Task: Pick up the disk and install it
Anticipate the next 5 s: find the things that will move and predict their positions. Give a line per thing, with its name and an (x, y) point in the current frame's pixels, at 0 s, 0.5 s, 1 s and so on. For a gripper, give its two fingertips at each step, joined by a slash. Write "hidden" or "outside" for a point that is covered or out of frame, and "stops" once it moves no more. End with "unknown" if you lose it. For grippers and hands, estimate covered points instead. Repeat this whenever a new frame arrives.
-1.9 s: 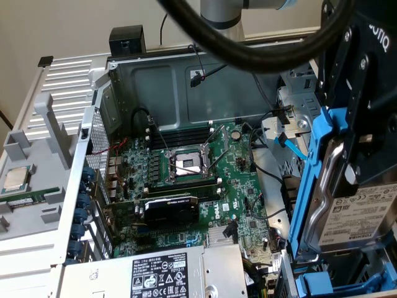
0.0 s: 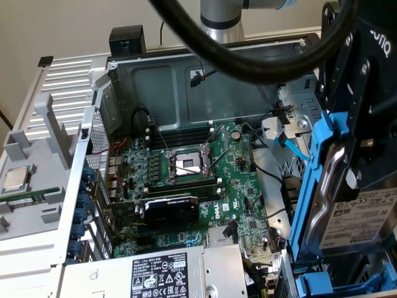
hard disk in blue caddy: (350, 189) (349, 192) (348, 195) (348, 195) (348, 196) (348, 197) (347, 198) (347, 199) (346, 201) stops
black two-finger gripper: (344, 200)/(337, 179) (343, 204)/(336, 183) (341, 207)/(334, 186) (341, 207)/(334, 187) (341, 208)/(334, 188) (341, 209)/(334, 189) (340, 210)/(334, 190) (340, 211)/(333, 191) (340, 212)/(333, 192) stops

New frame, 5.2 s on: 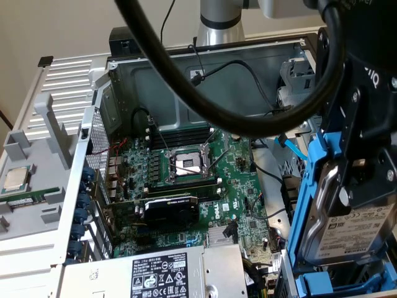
hard disk in blue caddy: (345, 204) (345, 204) (341, 220) (331, 259) stops
black two-finger gripper: (338, 215)/(331, 195) (338, 215)/(331, 195) (339, 218)/(329, 188) (342, 223)/(323, 169) (343, 225)/(322, 168) (343, 225)/(322, 167) (344, 224)/(322, 166) (344, 222)/(323, 165) (344, 221)/(323, 165) (348, 214)/(327, 159) (357, 208)/(334, 154)

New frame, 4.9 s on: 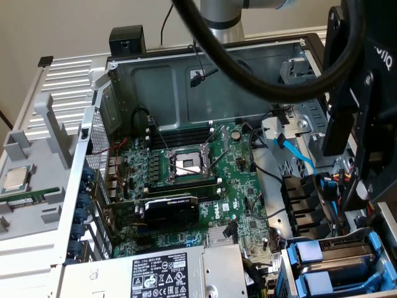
black two-finger gripper: (355, 209)/(332, 155) (364, 203)/(341, 150) (375, 198)/(352, 146) (382, 195)/(359, 143) (387, 193)/(363, 142) (388, 193)/(364, 141) (392, 191)/(368, 140) (394, 190)/(369, 140) (394, 189)/(371, 140) (394, 188)/(372, 139) (391, 186)/(371, 138)

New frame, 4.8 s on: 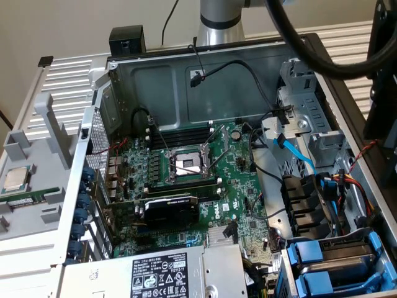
black two-finger gripper: (394, 187)/(372, 138) (387, 185)/(368, 137) (380, 184)/(364, 137) (373, 185)/(359, 139) (368, 185)/(354, 140) (364, 187)/(352, 142) (362, 189)/(349, 143) (362, 193)/(347, 141) (359, 198)/(346, 143) (355, 204)/(344, 149) (352, 210)/(342, 155)

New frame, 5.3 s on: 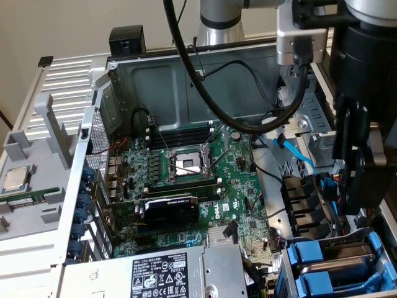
black two-finger gripper: (349, 214)/(341, 159) (347, 218)/(341, 163) (344, 221)/(341, 166) (342, 222)/(342, 166) (342, 219)/(342, 166) (341, 215)/(342, 166) (340, 211)/(342, 166) (339, 207)/(341, 166) stops

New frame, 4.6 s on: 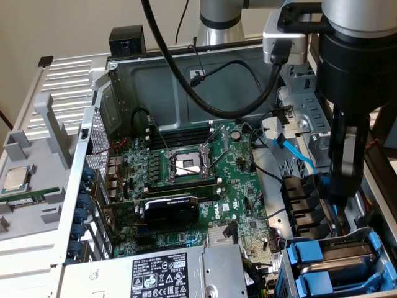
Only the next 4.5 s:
black two-finger gripper: (337, 206)/(338, 164) (339, 206)/(338, 163) (340, 206)/(338, 162) (340, 206)/(338, 162) (339, 207)/(338, 163) (340, 209)/(338, 165) (341, 212)/(339, 168) (341, 212)/(339, 168) (340, 214)/(338, 177) (339, 217)/(337, 192)

